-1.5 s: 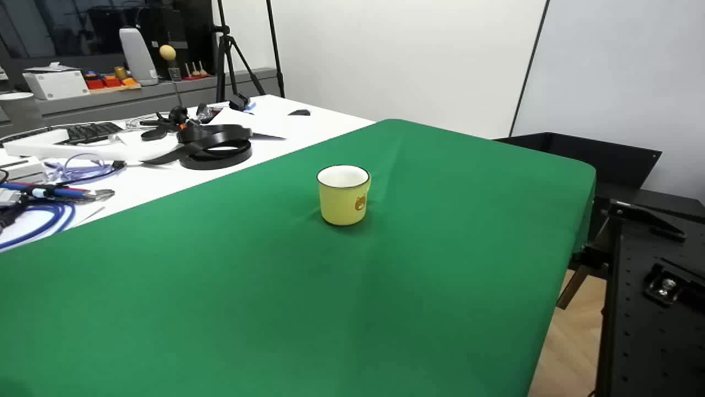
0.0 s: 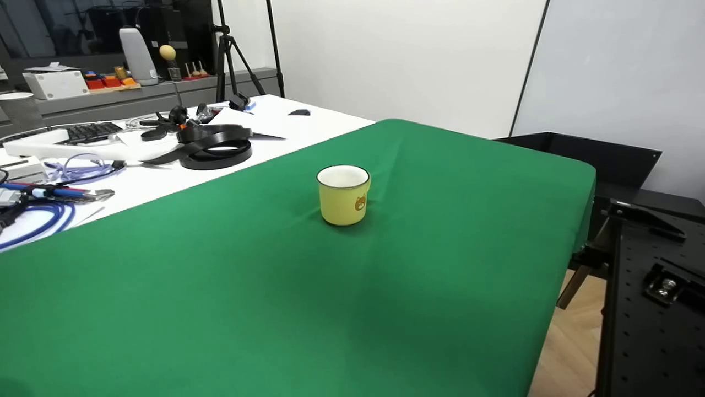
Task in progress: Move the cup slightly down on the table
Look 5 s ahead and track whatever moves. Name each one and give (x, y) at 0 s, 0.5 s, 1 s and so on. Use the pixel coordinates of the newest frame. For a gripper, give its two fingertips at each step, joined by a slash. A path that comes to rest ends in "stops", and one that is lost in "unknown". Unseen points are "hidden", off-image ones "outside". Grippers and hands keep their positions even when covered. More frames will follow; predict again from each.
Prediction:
black robot gripper: outside (430, 6)/(467, 1) (418, 23)/(454, 13) (378, 95)/(408, 80) (359, 122)/(385, 104) (352, 141)/(376, 120) (350, 161)/(369, 138) (352, 173)/(363, 156) (353, 173)/(358, 166) (359, 175)/(362, 169) (364, 176)/(367, 171)

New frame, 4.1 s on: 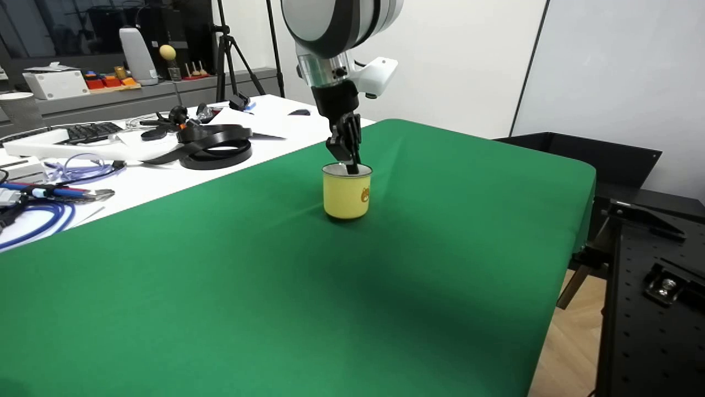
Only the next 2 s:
yellow cup: (347, 191) (352, 195) (357, 198) (361, 202) (363, 204)
black robot gripper: (354, 173)/(357, 168) (359, 175)/(362, 169) (365, 176)/(368, 171) (371, 179)/(374, 173) (376, 183)/(379, 176)

